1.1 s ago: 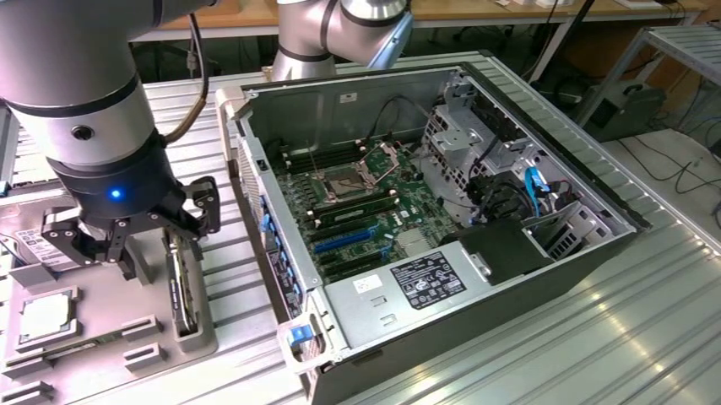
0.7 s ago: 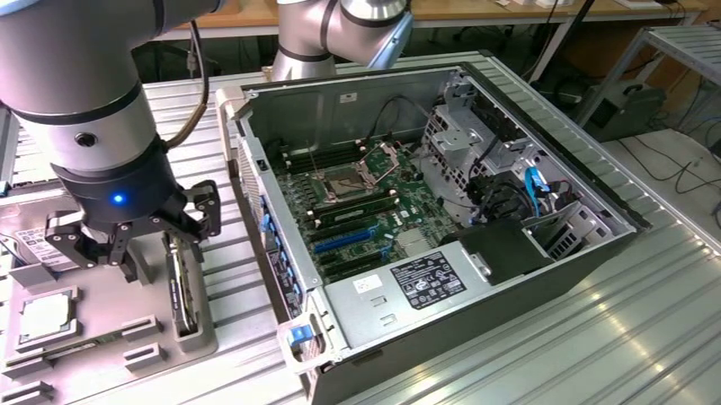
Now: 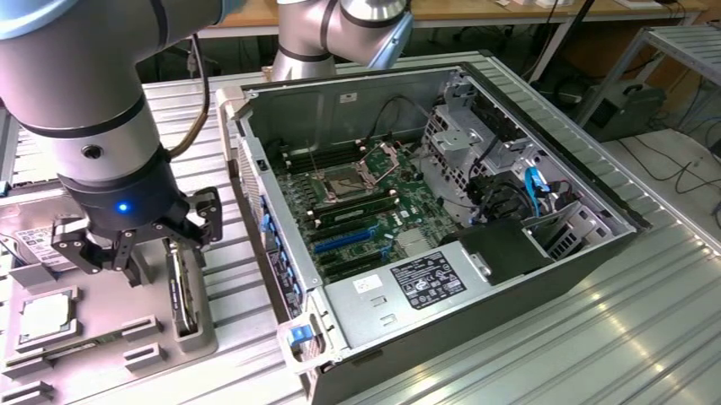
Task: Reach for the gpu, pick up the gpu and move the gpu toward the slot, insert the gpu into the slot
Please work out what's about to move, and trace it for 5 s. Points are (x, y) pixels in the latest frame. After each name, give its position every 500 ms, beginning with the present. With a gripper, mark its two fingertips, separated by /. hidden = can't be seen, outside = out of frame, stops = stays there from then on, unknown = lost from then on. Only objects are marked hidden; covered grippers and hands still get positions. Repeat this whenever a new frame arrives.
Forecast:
gripper: (199, 261)/(140, 278) (199, 261)/(141, 278) (200, 263)/(142, 278) (201, 266)/(144, 280) (202, 270)/(146, 285) (204, 274)/(149, 288) stops

